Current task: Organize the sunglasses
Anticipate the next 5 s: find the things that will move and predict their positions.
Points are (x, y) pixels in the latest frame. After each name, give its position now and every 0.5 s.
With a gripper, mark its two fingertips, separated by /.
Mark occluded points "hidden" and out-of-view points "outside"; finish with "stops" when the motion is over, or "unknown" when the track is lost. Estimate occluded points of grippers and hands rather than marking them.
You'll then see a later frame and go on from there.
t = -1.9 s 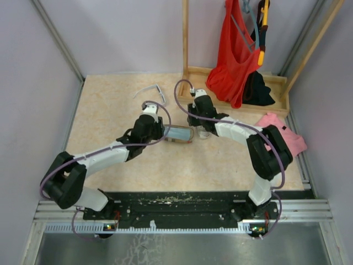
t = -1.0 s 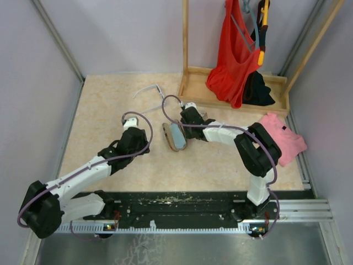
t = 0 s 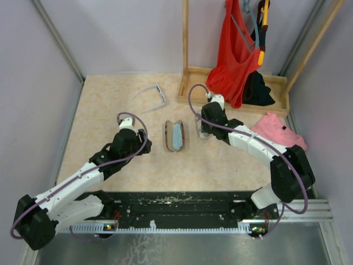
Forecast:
robot's left gripper: (139, 143)/(150, 142) (137, 141)/(148, 140) (135, 125)/(148, 124) (138, 99)/(149, 102) (151, 98)/(159, 104) (154, 103)/(161, 109) (155, 107)/(158, 110) (155, 107)/(156, 108) (151, 107)/(154, 110) (153, 104)/(159, 109) (156, 110)/(156, 110)
robot's right gripper: (205, 126)/(215, 125) (214, 127)/(223, 127) (193, 121)/(202, 120) (199, 134)/(208, 133) (203, 147)/(213, 145) stops

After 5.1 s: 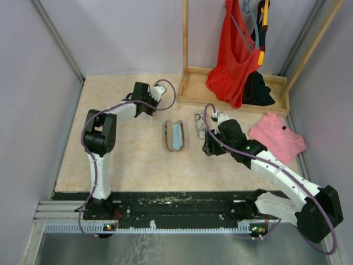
white sunglasses: (147, 98) (141, 100) (178, 125) (210, 150) (221, 160) (222, 163) (222, 163) (222, 163) (222, 163) (222, 163) (222, 159)
robot's left gripper: (155, 110)/(155, 110) (154, 112)/(154, 112) (186, 143)/(186, 143) (216, 175)/(216, 175) (222, 179)/(222, 180) (213, 171)/(213, 179) (199, 152)/(203, 162) (177, 150)/(185, 157) (176, 152)/(185, 159) stops
robot's right gripper: (203, 149)/(212, 146) (205, 147)/(214, 145) (224, 133)/(234, 132) (256, 123)/(267, 122) (245, 133)/(256, 131) (244, 134)/(255, 135) (234, 143)/(244, 145) (231, 160)/(238, 161) (233, 163)/(237, 164) stops

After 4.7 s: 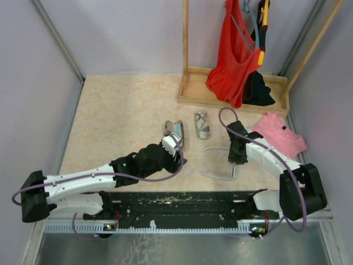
white sunglasses: (222, 163) (222, 158) (222, 152) (215, 136) (207, 128) (205, 134) (204, 136) (216, 136) (211, 134) (204, 131) (203, 126)
robot's left gripper: (178, 153)/(187, 160) (178, 153)/(187, 160) (177, 151)/(186, 158) (175, 150)/(184, 157) (183, 146)/(189, 150) (197, 131)/(202, 134) (200, 130)/(205, 133) (176, 115)/(182, 119) (171, 107)/(178, 110) (177, 114)/(183, 117) (184, 123)/(189, 126)
robot's right gripper: (233, 162)/(236, 163) (234, 163)/(235, 164) (234, 156)/(234, 156) (227, 136)/(228, 136) (217, 131)/(218, 131) (214, 136)/(214, 136) (210, 138)/(210, 138) (222, 138)/(223, 138) (215, 134)/(216, 134) (210, 134)/(210, 134) (208, 127)/(209, 127)

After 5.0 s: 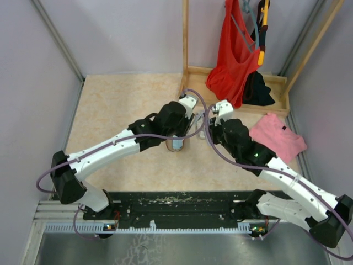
white sunglasses: (203, 126) (202, 127) (203, 129) (206, 140) (197, 138) (184, 130) (181, 129) (181, 131) (181, 133) stops
robot's left gripper: (184, 123)/(189, 126) (191, 123)/(196, 126) (179, 122)/(187, 126) (153, 126)/(164, 127) (159, 135)/(168, 134) (165, 134)/(171, 134) (168, 135)/(172, 135) (170, 136)/(173, 136) stops
robot's right gripper: (208, 126)/(209, 126) (202, 125)/(203, 125) (206, 128)/(206, 128) (208, 139)/(208, 139) (199, 138)/(199, 138) (185, 129)/(186, 129) (183, 128)/(184, 128) (182, 130)/(183, 130) (182, 133)/(182, 133) (181, 133)/(182, 133) (182, 132)/(185, 132)

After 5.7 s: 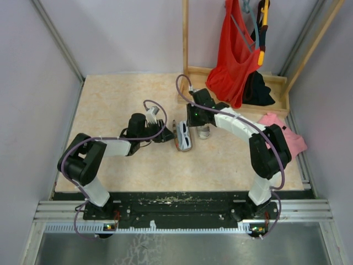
plaid glasses case with blue lining: (183, 136) (183, 136) (183, 136) (182, 137) (182, 139) (178, 141) stops
white sunglasses: (184, 135) (184, 135) (185, 135) (184, 137) (183, 139) (179, 141) (179, 141) (179, 141) (180, 141) (180, 141) hidden
robot's left gripper: (172, 135)/(176, 136) (172, 136)/(176, 136) (173, 135)/(177, 135) (173, 135)/(177, 135) (172, 133)/(177, 134) (169, 137)/(174, 137) (169, 137)/(173, 137) (170, 138)/(174, 138) (172, 139)/(175, 139) (175, 137)/(178, 137) (178, 140)/(181, 140)
robot's right gripper: (187, 125)/(191, 125) (189, 130)/(192, 130) (188, 134)/(191, 133) (188, 135)/(190, 134) (187, 138)/(188, 138) (182, 141)/(186, 140) (189, 136)/(191, 136) (191, 144)/(191, 144) (186, 144)/(186, 144) stops

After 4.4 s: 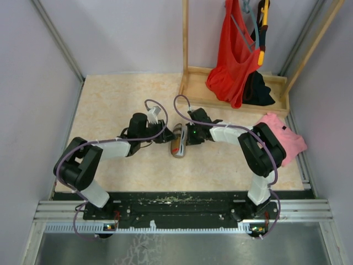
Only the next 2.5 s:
robot's left gripper: (174, 137)/(178, 137) (177, 137)/(180, 138) (176, 140)/(180, 141) (167, 132)/(173, 133) (141, 125)/(155, 125) (111, 136)/(129, 135)
robot's right gripper: (186, 144)/(186, 144) (186, 144)/(186, 144) (186, 143)/(187, 143) (192, 131)/(194, 131) (205, 134)/(216, 133) (223, 137)/(242, 135)

